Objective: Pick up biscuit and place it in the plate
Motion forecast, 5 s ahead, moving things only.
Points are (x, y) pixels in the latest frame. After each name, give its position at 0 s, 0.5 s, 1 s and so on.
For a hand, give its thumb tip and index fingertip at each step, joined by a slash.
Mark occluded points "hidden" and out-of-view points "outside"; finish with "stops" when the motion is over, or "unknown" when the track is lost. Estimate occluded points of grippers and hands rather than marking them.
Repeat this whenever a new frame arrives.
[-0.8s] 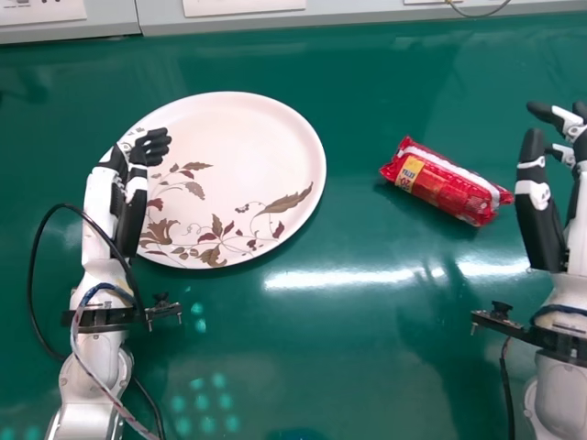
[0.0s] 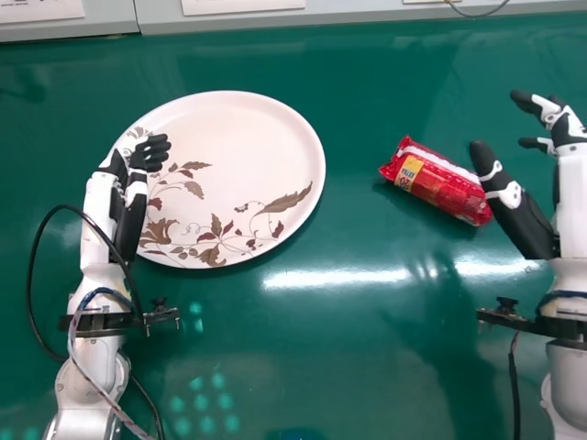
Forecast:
red biscuit packet: (445, 181) (445, 181) (445, 181) (445, 181) (445, 181) (445, 181) (445, 181) (445, 181) (445, 181) (439, 169) (440, 164)
left robot hand: (138, 153)/(166, 137) (133, 156)/(161, 138) (134, 157)/(162, 139) (132, 158)/(160, 140) (131, 157)/(158, 140) (130, 156)/(157, 139) (128, 156)/(156, 138) (128, 155)/(156, 138) (128, 156)/(155, 139) (126, 158)/(153, 139) (123, 158)/(151, 139)
right robot hand: (475, 143)/(511, 93) (438, 148)/(480, 84) (415, 175)/(449, 122) (399, 203)/(432, 148) (405, 199)/(439, 148) (411, 195)/(447, 148) (417, 191)/(454, 148) (420, 200)/(455, 161) (425, 197)/(456, 162) (423, 184)/(457, 152) (423, 181)/(458, 148)

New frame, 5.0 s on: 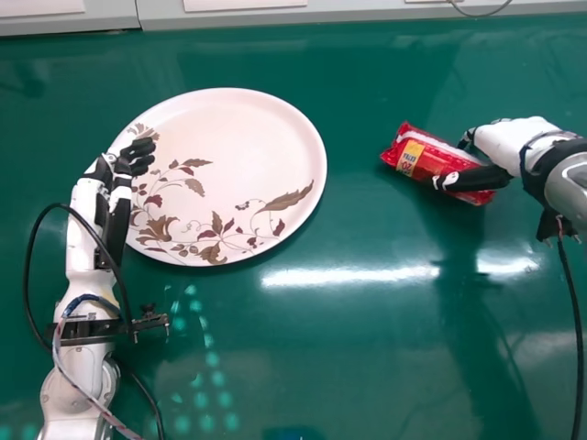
red biscuit packet: (440, 164) (455, 148) (453, 151) (399, 110) (300, 97) (242, 108) (237, 110) (243, 114) (249, 122) stops
left robot hand: (123, 158)/(151, 139) (122, 159)/(149, 139) (122, 159)/(148, 138) (121, 156)/(146, 134) (121, 148)/(145, 126) (123, 142)/(146, 119) (123, 142)/(146, 118) (126, 143)/(149, 118) (135, 143)/(158, 119) (144, 145)/(167, 124) (148, 148)/(173, 130)
right robot hand: (423, 181)/(458, 148) (434, 156)/(468, 131) (434, 159)/(469, 134) (383, 128)/(417, 93) (289, 118)/(319, 82) (232, 125)/(257, 92) (227, 126)/(250, 95) (240, 131)/(261, 76) (276, 108)/(301, 42) (354, 84)/(380, 41) (438, 85)/(457, 70)

